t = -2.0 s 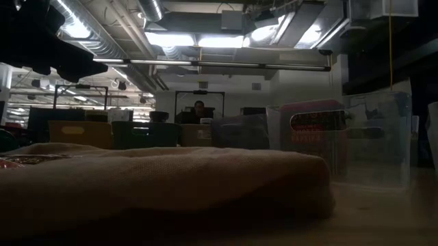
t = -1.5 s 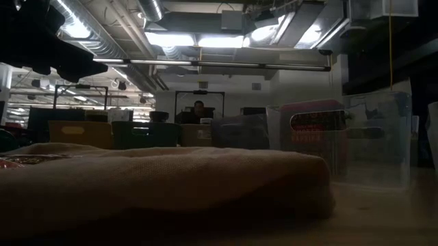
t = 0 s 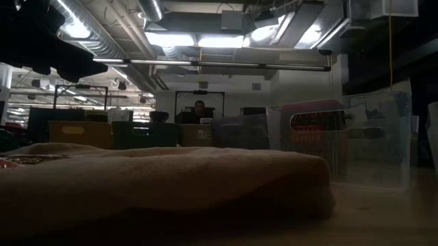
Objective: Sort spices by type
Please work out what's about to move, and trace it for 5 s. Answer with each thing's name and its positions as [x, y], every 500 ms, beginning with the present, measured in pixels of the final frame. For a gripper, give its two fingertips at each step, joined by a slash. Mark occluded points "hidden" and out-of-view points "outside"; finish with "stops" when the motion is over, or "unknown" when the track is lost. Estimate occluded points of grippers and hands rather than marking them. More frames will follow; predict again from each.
spice jar with pale lid: hidden hidden hidden [336, 19] [227, 46] [217, 65] [214, 72] [213, 75] stops
robot's left gripper: [106, 69]/[93, 60] [106, 69]/[93, 60] [106, 69]/[93, 60] [106, 69]/[93, 60] [106, 69]/[93, 59] [112, 41]/[103, 26] [136, 37]/[138, 28] [177, 63]/[184, 61] [188, 72]/[194, 70] [193, 59]/[198, 55] [196, 59]/[200, 55]
robot's right gripper: outside outside outside [329, 2]/[288, 22] [226, 53]/[213, 56] [212, 70]/[207, 69] [208, 71]/[205, 72] [207, 74]/[204, 75] [208, 77]/[207, 77] [205, 75]/[204, 74] [204, 74]/[203, 74]

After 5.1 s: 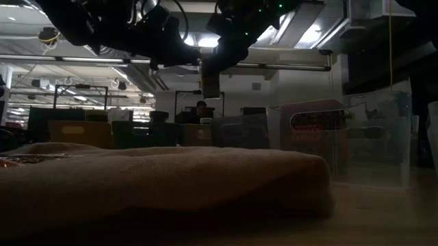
spice jar with pale lid: [210, 76] [213, 80] [217, 97] [221, 114] [222, 120] hidden hidden hidden hidden hidden hidden
robot's left gripper: [197, 60]/[201, 57] [201, 63]/[205, 60] [200, 63]/[204, 61] [200, 63]/[204, 60] [200, 63]/[204, 60] [200, 64]/[204, 61] [200, 65]/[204, 63] [200, 65]/[204, 63] [194, 56]/[197, 53] [157, 57]/[154, 51] [126, 54]/[111, 27]
robot's right gripper: [204, 73]/[202, 73] [206, 76]/[206, 76] [212, 97]/[213, 98] [217, 117]/[218, 116] [218, 127]/[219, 126] [214, 136]/[216, 134] [218, 138]/[221, 135] [219, 129]/[222, 126] [233, 117]/[235, 116] [240, 93]/[241, 94] [239, 90]/[241, 92]

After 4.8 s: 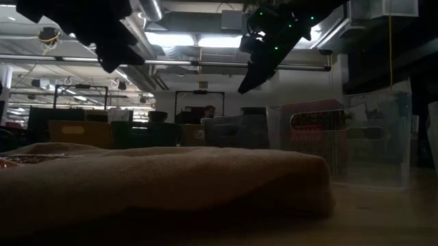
dark green spice jar: [4, 141] [4, 141] [4, 141] [4, 141] [8, 139] [12, 136] [73, 112] [144, 84] [166, 64] [157, 77] [155, 96]
robot's left gripper: [143, 60]/[137, 43] [77, 61]/[51, 23] [14, 109]/outside [4, 140]/outside [10, 165]/outside [9, 167]/outside [111, 123]/[100, 112] [182, 82]/[183, 75] [187, 59]/[190, 55] [166, 70]/[172, 68] [166, 84]/[174, 82]
robot's right gripper: [239, 91]/[242, 92] [239, 90]/[241, 91] [239, 90]/[241, 91] [239, 90]/[241, 92] [239, 90]/[241, 92] [239, 89]/[240, 91] [238, 89]/[240, 91] [238, 87]/[239, 90] [222, 74]/[223, 78] [208, 72]/[208, 76] [207, 71]/[208, 75]

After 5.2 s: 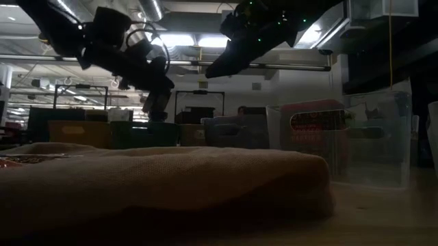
dark green spice jar: [156, 103] [157, 119] hidden hidden hidden hidden hidden hidden hidden hidden hidden
robot's left gripper: [166, 88]/[174, 85] [171, 105]/[179, 103] [170, 114]/[179, 113] [169, 117]/[178, 116] [168, 118]/[178, 117] [168, 116]/[179, 115] [174, 79]/[183, 77] [144, 63]/[143, 51] [95, 68]/[90, 42] [88, 66]/[71, 34] [76, 94]/[44, 60]

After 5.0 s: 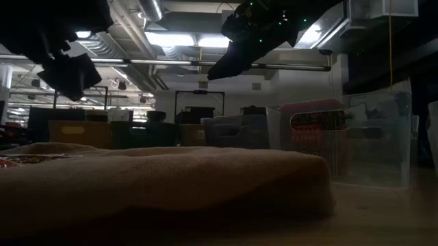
red-orange spice packet: [22, 161] [22, 161] hidden hidden hidden hidden hidden [98, 134] [95, 136] [92, 137] [90, 137]
folded beige cloth: [159, 190] [159, 190] [167, 192] [175, 194] [183, 195] [187, 196] [191, 196] stops
robot's left gripper: [76, 94]/[44, 60] [44, 134]/outside [44, 164]/outside [21, 183]/outside [19, 185]/outside [23, 160]/[23, 160] [125, 92]/[125, 92] [126, 102]/[126, 102] [120, 110]/[120, 110] [116, 115]/[116, 115] [115, 119]/[115, 119]
robot's right gripper: [210, 72]/[209, 77] [210, 72]/[209, 77] [210, 72]/[209, 77] [211, 74]/[210, 79] [211, 74]/[210, 79] [212, 66]/[212, 71] [216, 60]/[216, 65] [229, 62]/[225, 72] [212, 38]/[206, 59] [167, 54]/[173, 85] [134, 92]/[153, 117]

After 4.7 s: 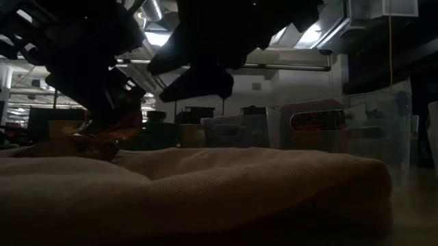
red-orange spice packet: [90, 137] [90, 137] [90, 139] [90, 139] [118, 130] [181, 88] [222, 83] [242, 100] [248, 113] [250, 117] [252, 122]
robot's left gripper: [113, 119]/[113, 119] [115, 118]/[115, 118] [116, 118]/[116, 118] [116, 118]/[116, 118] [141, 117]/[132, 110] [165, 53]/[158, 38] [158, 38]/[150, 22] [156, 42]/[148, 26] [156, 42]/[148, 26] [153, 46]/[146, 30] [150, 43]/[141, 26]
robot's right gripper: [151, 71]/[163, 97] [129, 103]/[149, 125] [112, 131]/[135, 150] [115, 132]/[120, 137] [138, 98]/[138, 99] [184, 59]/[184, 59] [224, 56]/[224, 56] [244, 86]/[244, 86] [252, 107]/[252, 107] [254, 110]/[255, 110] [253, 110]/[257, 111]

